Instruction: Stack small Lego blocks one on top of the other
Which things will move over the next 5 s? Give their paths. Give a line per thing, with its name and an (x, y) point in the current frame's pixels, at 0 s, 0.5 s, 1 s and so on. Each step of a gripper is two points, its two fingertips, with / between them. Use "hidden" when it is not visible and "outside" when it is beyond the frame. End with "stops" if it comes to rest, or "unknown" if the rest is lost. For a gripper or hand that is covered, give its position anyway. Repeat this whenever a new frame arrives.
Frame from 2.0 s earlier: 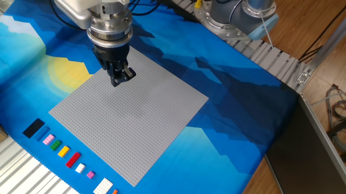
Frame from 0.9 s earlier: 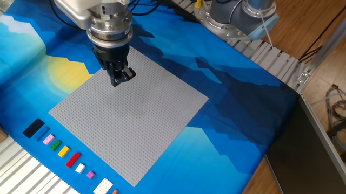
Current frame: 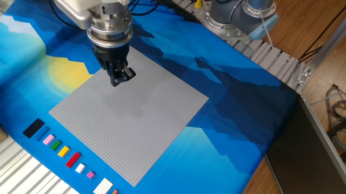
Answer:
gripper: (116, 82)/(116, 82) (116, 82)/(116, 82) (116, 82)/(116, 82) (116, 83)/(116, 82) (116, 82)/(116, 82) (116, 82)/(116, 82) (117, 83)/(117, 83) (116, 89)/(116, 88) (117, 90)/(117, 90) (116, 88)/(116, 88) (113, 88)/(112, 88)

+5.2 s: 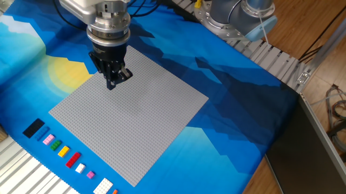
gripper: (112, 86)/(112, 86) (117, 82)/(117, 82) (123, 81)/(123, 81) (125, 80)/(125, 80) (128, 79)/(128, 78) (126, 75)/(126, 75) (117, 76)/(116, 75) (113, 80)/(112, 80) (110, 82)/(109, 81) (97, 80)/(96, 80) (84, 87)/(84, 87)

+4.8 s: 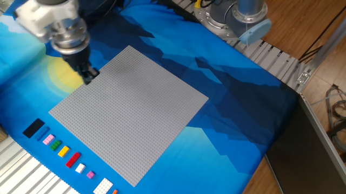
gripper: (87, 83)/(87, 83) (85, 88)/(85, 88) (83, 89)/(83, 89) (65, 89)/(65, 89) (51, 93)/(50, 92) (48, 97)/(48, 97) (45, 102)/(45, 101) (37, 109)/(36, 108) (30, 113)/(30, 113) (28, 118)/(28, 118) (28, 123)/(28, 123)

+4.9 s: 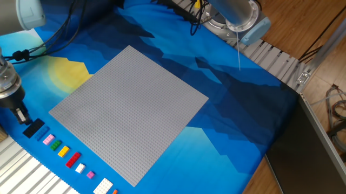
gripper: (29, 123)/(28, 122) (31, 122)/(31, 122) (31, 125)/(29, 121) (31, 126)/(27, 119) (30, 126)/(25, 118) (31, 126)/(25, 119) (33, 127)/(26, 120) (35, 129)/(27, 122) (38, 129)/(29, 123) stops

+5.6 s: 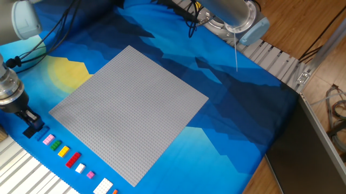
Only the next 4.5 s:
gripper: (39, 130)/(31, 124) (38, 128)/(30, 122) (36, 126)/(28, 120) (35, 124)/(28, 118) (39, 120)/(31, 114) (36, 120)/(28, 114) (35, 120)/(28, 113) (34, 118)/(27, 112) stops

